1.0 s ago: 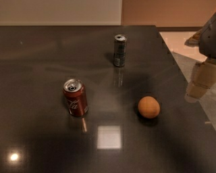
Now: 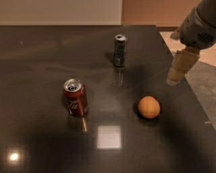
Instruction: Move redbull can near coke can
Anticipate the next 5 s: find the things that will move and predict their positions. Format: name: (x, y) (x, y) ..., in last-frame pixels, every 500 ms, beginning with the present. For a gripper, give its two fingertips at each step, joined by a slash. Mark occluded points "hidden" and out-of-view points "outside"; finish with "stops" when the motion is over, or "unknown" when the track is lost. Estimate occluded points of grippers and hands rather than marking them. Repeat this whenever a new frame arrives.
slim Red Bull can: (120, 51) (120, 51) (120, 51) (120, 51) (120, 51) (120, 51) (120, 50) (119, 50) (117, 52) (112, 63) (107, 72)
robot gripper: (171, 84)/(171, 37) (156, 74)/(160, 34) (143, 67)/(150, 32) (131, 62)/(141, 32) (124, 59)/(133, 32) (119, 57)/(128, 33) (118, 53)/(124, 37) (117, 50)/(121, 41) (116, 52)/(120, 43) (111, 64)/(115, 52) (106, 74)/(109, 60)

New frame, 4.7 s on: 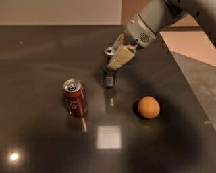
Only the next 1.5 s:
slim Red Bull can: (111, 67) (105, 75) (101, 81) (99, 86)
robot gripper: (110, 68)/(113, 55) (104, 77)/(107, 63) (101, 83)/(104, 69) (99, 89)/(101, 75)

